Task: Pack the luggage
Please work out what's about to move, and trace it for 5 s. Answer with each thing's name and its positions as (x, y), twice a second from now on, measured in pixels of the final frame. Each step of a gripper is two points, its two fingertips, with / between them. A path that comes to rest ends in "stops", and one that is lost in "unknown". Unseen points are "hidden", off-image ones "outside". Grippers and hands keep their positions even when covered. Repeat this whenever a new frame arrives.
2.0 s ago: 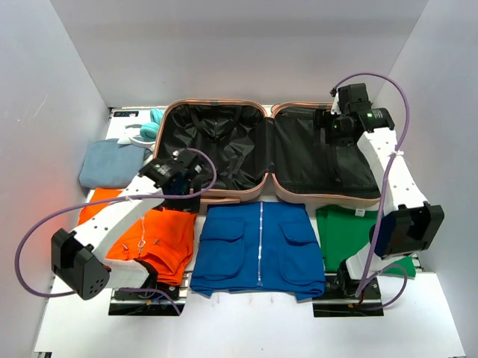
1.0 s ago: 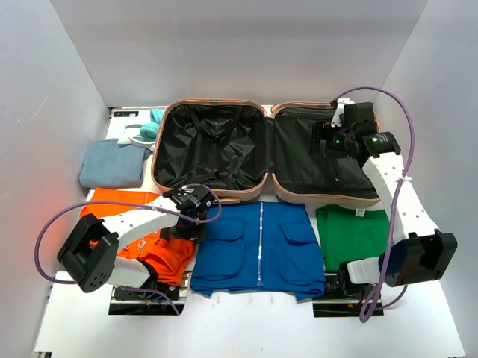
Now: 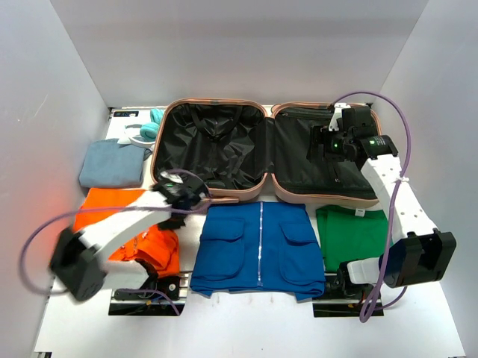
orange zippered garment: (123, 232) (142, 207) (165, 185) (180, 169) (188, 160) (203, 151) (215, 138) (221, 132) (226, 130) (231, 127) (230, 125)
open pink suitcase: (269, 152) (269, 152) (269, 152) (271, 151) (275, 148) (291, 139) (297, 138) stops
robot's left gripper: (163, 227)/(166, 227) (158, 193)/(161, 193) (184, 144)/(188, 143) (210, 128)/(213, 126) (214, 114)/(216, 112) (230, 108)/(232, 106) (237, 94)/(240, 92) (244, 93)/(247, 92) (249, 93)/(251, 91) (233, 95)/(245, 80) (205, 86)/(227, 74)
robot's right gripper: (308, 156)/(331, 154) (309, 153)/(332, 151) (314, 153)/(338, 152) (318, 154)/(343, 154) (321, 156)/(346, 156) (321, 161)/(345, 161) (320, 163)/(344, 163) (321, 164)/(345, 164) (323, 169)/(347, 169) (320, 174)/(345, 175) (305, 163)/(329, 161)

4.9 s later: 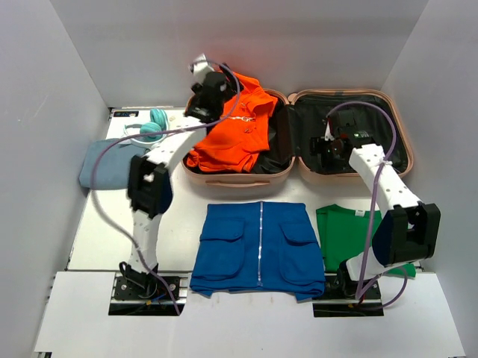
orange zippered garment: (230, 125) (230, 124) (230, 124) (230, 124) (230, 125) (231, 131) (231, 134) stops
robot's left gripper: (217, 92)/(237, 79) (171, 114)/(195, 106) (194, 147)/(217, 150) (192, 151)/(214, 156) (204, 158)/(204, 158) (205, 163)/(207, 163) (202, 175)/(218, 172) (199, 160)/(224, 157) (203, 158)/(214, 156) (204, 171)/(218, 169) (189, 151)/(215, 152)
robot's right gripper: (312, 170)/(336, 169) (257, 145)/(275, 136) (245, 160)/(259, 149) (243, 169)/(248, 162) (247, 166)/(247, 166) (257, 164)/(257, 164) (263, 170)/(263, 170) (252, 152)/(266, 142) (234, 169)/(235, 168) (238, 176)/(240, 175) (257, 150)/(276, 142)

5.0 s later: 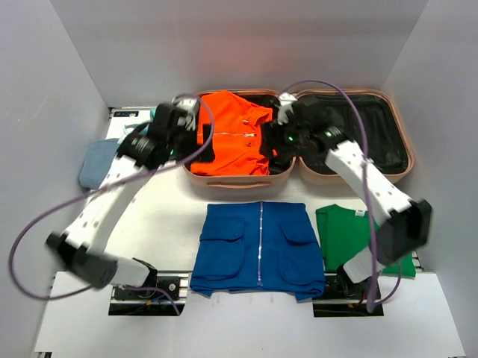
blue zippered garment with pockets: (258, 250) (258, 250) (260, 249) (267, 248) (259, 236) (247, 204) (239, 177) (239, 156) (241, 138) stops
robot's left gripper: (188, 155)/(214, 156) (190, 234)/(214, 235) (210, 233)/(231, 233) (232, 229)/(241, 230) (225, 205)/(231, 211) (234, 169)/(236, 178) (234, 123)/(235, 131) (239, 109)/(239, 117) (236, 94)/(237, 101) (226, 65)/(239, 86) (186, 68)/(210, 71)
robot's right gripper: (260, 151)/(280, 144) (296, 204)/(319, 201) (294, 211)/(316, 207) (297, 211)/(319, 207) (301, 208)/(324, 203) (311, 198)/(335, 194) (314, 194)/(339, 190) (317, 191)/(342, 188) (312, 187)/(336, 184) (305, 184)/(329, 182) (266, 134)/(286, 127)

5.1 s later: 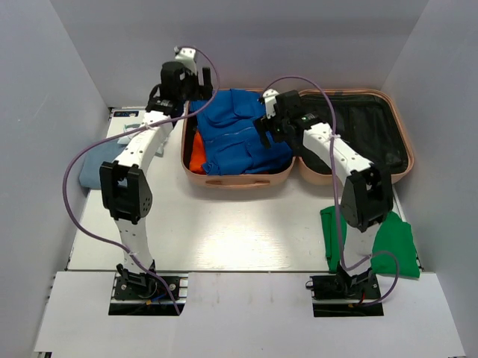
robot's left gripper: (189, 86)/(212, 88) (202, 126)/(222, 124) (211, 116)/(224, 114) (207, 120)/(226, 117) (190, 104)/(213, 102) (213, 147)/(226, 149) (211, 157)/(225, 159) (198, 116)/(223, 119) (203, 152)/(219, 155) (215, 168)/(219, 169) (203, 155)/(225, 160)
robot's right gripper: (263, 142)/(281, 131) (268, 154)/(276, 150) (265, 154)/(265, 154) (262, 163)/(263, 162) (253, 151)/(267, 146) (242, 169)/(246, 167) (240, 171)/(247, 168) (256, 160)/(272, 151) (307, 212)/(330, 213) (326, 214)/(351, 221) (319, 220)/(342, 226)

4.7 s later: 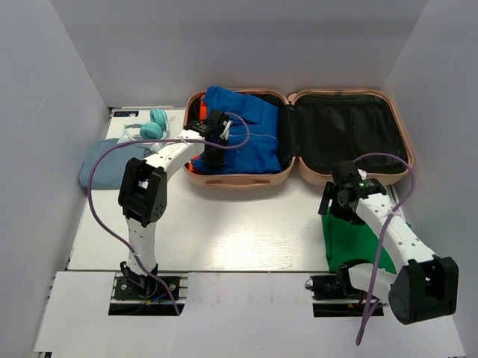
green folded T-shirt: (369, 241) (368, 241) (348, 237) (273, 235) (252, 234) (250, 233) (253, 233) (247, 235) (246, 236) (247, 236) (245, 231)
robot's left gripper: (216, 167)/(220, 167) (199, 145)/(223, 150) (180, 177)/(206, 179) (173, 183)/(199, 185) (164, 192)/(191, 190) (182, 248)/(207, 244) (212, 248)/(226, 242) (209, 232)/(212, 231) (195, 220)/(219, 217) (207, 231)/(229, 228) (221, 231)/(221, 231)
robot's right gripper: (326, 216)/(351, 222) (318, 227)/(338, 232) (315, 228)/(317, 228) (245, 244)/(246, 243) (205, 231)/(216, 221) (259, 205)/(281, 199) (271, 207)/(286, 203) (278, 229)/(281, 229) (279, 233)/(289, 231) (275, 231)/(290, 227) (268, 238)/(268, 238)

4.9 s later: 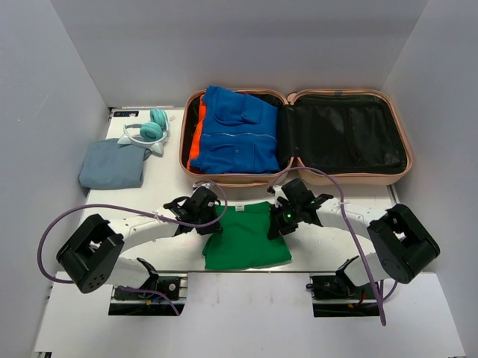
green folded T-shirt: (246, 237) (240, 195) (235, 160) (234, 147) stops
grey-blue folded cloth: (114, 165) (114, 165) (114, 165) (114, 165) (114, 165) (114, 165) (114, 165) (114, 165) (113, 170) (115, 163) (121, 147)
teal cat-ear headphones: (146, 132) (146, 132) (146, 132) (146, 132) (146, 132) (146, 132) (146, 132) (146, 132) (146, 137) (153, 151) (163, 168)
robot's left gripper: (221, 231)/(221, 231) (223, 207)/(223, 207) (227, 139)/(227, 139) (211, 140)/(211, 140) (196, 148)/(217, 146) (149, 126)/(173, 120) (131, 168)/(153, 169) (118, 166)/(140, 168) (130, 171)/(131, 171) (121, 169)/(123, 169) (124, 162)/(126, 162)
robot's right gripper: (269, 236)/(269, 236) (255, 199)/(255, 199) (251, 141)/(251, 141) (263, 145)/(264, 145) (261, 150)/(271, 149) (269, 135)/(289, 132) (280, 151)/(301, 148) (285, 162)/(306, 159) (288, 160)/(309, 158) (286, 164)/(307, 162) (282, 164)/(302, 162)

